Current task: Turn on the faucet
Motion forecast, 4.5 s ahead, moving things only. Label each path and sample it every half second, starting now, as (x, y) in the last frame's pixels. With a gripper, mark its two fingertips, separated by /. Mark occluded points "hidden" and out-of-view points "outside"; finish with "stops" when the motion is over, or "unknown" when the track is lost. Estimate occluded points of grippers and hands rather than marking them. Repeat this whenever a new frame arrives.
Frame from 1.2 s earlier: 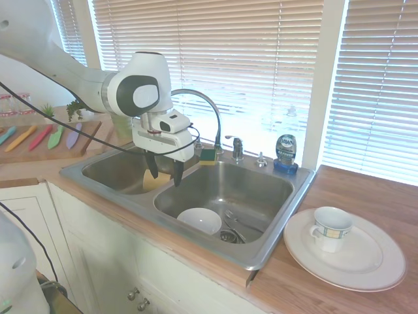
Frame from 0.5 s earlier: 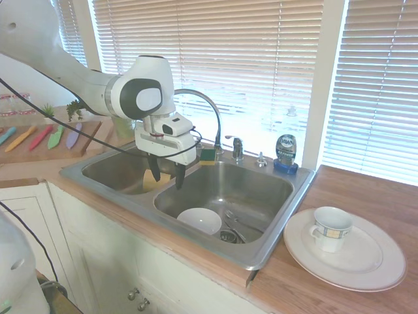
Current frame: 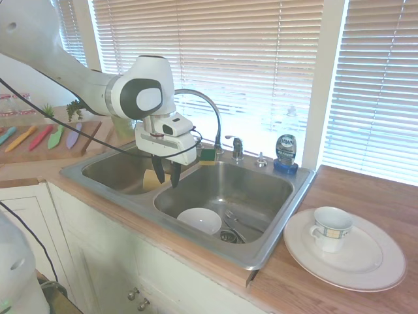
gripper: (178, 188)/(165, 183) (176, 185)/(170, 183) (197, 164)/(197, 164) (218, 158)/(218, 158) (222, 153)/(222, 153) (232, 143)/(232, 143) (233, 132)/(233, 132) (234, 129)/(234, 129) (222, 148)/(222, 148) (203, 168)/(203, 168)

